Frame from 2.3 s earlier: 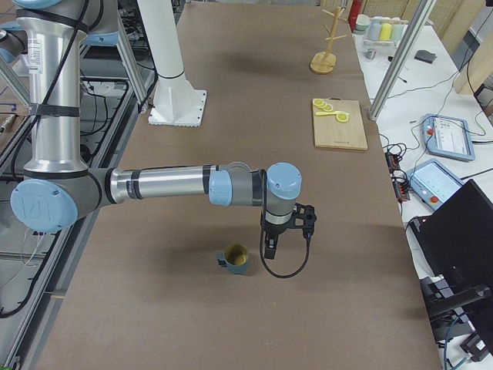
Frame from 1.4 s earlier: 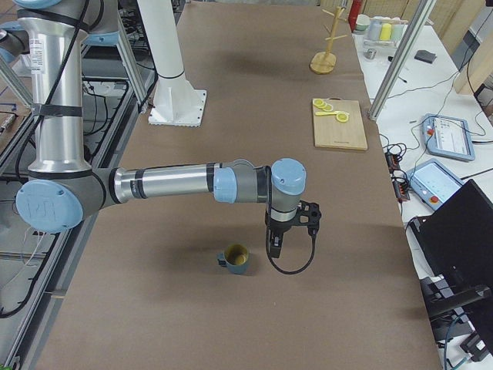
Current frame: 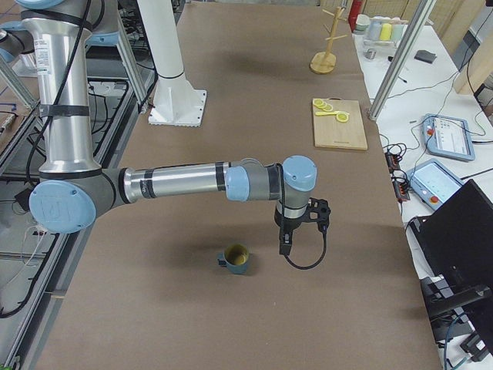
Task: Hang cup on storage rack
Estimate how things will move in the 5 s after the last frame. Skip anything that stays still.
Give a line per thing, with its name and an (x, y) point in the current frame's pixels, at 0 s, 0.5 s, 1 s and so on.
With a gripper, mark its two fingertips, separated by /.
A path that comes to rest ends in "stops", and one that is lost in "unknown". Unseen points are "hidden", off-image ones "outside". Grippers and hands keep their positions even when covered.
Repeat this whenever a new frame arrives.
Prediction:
robot's right gripper: (283, 226)/(283, 252) (284, 226)/(283, 252) (284, 223)/(283, 249) (282, 224)/(282, 249) (269, 229)/(269, 255) (254, 240)/(254, 267) (247, 252)/(247, 279) (247, 252)/(247, 279) (246, 252)/(247, 279) (245, 251)/(246, 277) (240, 256)/(241, 272)

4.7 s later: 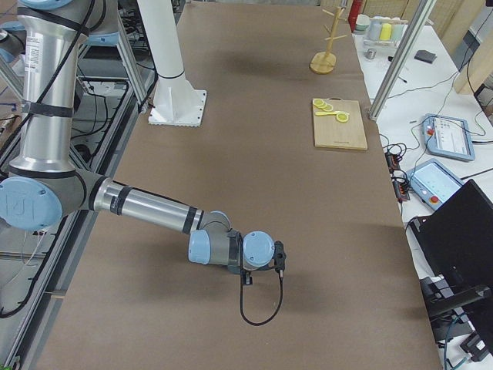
dark teal cup with yellow interior: hidden hidden hidden hidden hidden (299, 141) (298, 117) (288, 107) (281, 100) (279, 103) (277, 106)
robot's right gripper: (243, 252)/(244, 276) (237, 259)/(238, 271) (236, 260)/(236, 261) (255, 228)/(255, 229) (282, 183)/(282, 184) (299, 143)/(298, 143) (290, 114)/(290, 115) (280, 105)/(279, 106) (275, 102)/(275, 102) (273, 104)/(272, 104) (275, 104)/(271, 108)

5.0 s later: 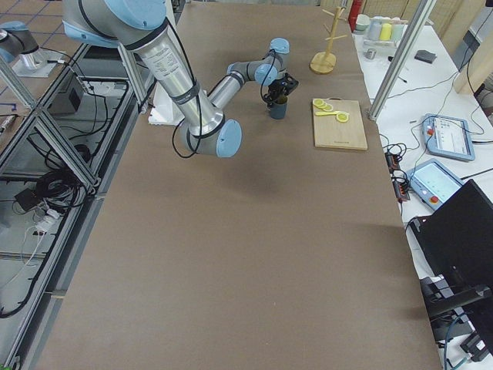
robot's left gripper: outside outside outside/(283, 5) (290, 5)/(283, 11) (291, 17)/(283, 21) (292, 32)/(282, 36) (286, 55)/(275, 60) (275, 73)/(264, 80) (271, 88)/(261, 95) (271, 95)/(261, 102) (271, 99)/(262, 105)
robot's right gripper: (275, 104)/(271, 108) (281, 92)/(270, 102) (288, 85)/(276, 98) (294, 98)/(284, 114) (299, 120)/(292, 139) (298, 145)/(293, 166) (299, 161)/(295, 184) (300, 167)/(297, 190) (301, 166)/(299, 189) (302, 163)/(299, 186) (302, 162)/(299, 185)

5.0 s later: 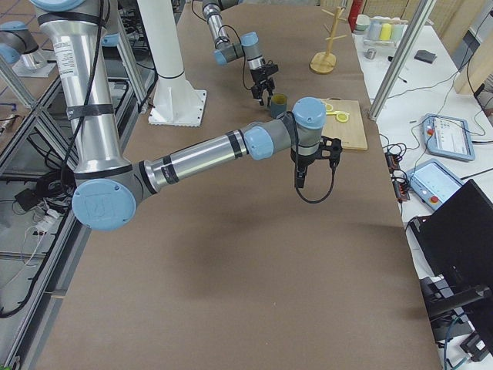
dark teal cup with yellow interior: (277, 106) (277, 106) (287, 94) (299, 80) (310, 66) (332, 43) (348, 25) stops
robot's left gripper: (271, 99)/(262, 105) (272, 100)/(267, 104) (272, 100)/(270, 101) (282, 85)/(280, 87) (302, 63)/(302, 63) (320, 48)/(321, 47) (337, 30)/(338, 27) (345, 25)/(347, 22) stops
robot's right gripper: (302, 162)/(299, 185) (302, 160)/(299, 183) (301, 159)/(299, 182) (302, 153)/(299, 176) (305, 146)/(302, 169) (307, 142)/(305, 165) (308, 140)/(306, 163) (306, 135)/(305, 158) (304, 131)/(302, 153) stops

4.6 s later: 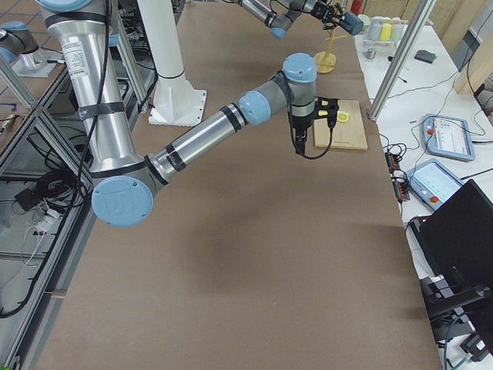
dark teal cup with yellow interior: (351, 23) (350, 23) (349, 24) (347, 24) (345, 23) (343, 23) (339, 22) (341, 24) stops
robot's left gripper: (344, 26)/(346, 22) (342, 25)/(344, 22) (342, 26)/(344, 22) (342, 25)/(344, 22) (339, 24)/(342, 21) (335, 24)/(337, 21) (332, 24)/(334, 20) (333, 22)/(335, 18) (331, 24)/(337, 12) (329, 16)/outside outside

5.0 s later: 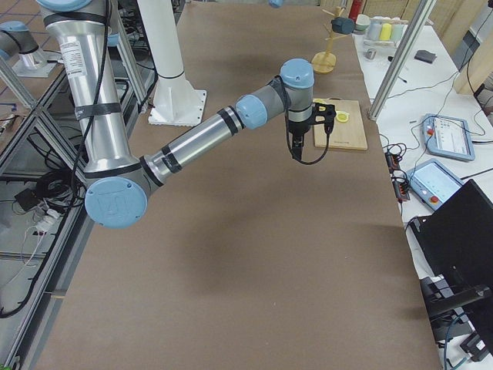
robot's right gripper: (300, 137)/(298, 159) (299, 141)/(296, 163) (298, 143)/(296, 164) (297, 147)/(294, 169) (296, 155)/(292, 177) (288, 179)/(286, 202) (279, 200)/(277, 225) (270, 217)/(267, 242) (277, 224)/(273, 250) (288, 218)/(284, 243) (291, 221)/(286, 246)

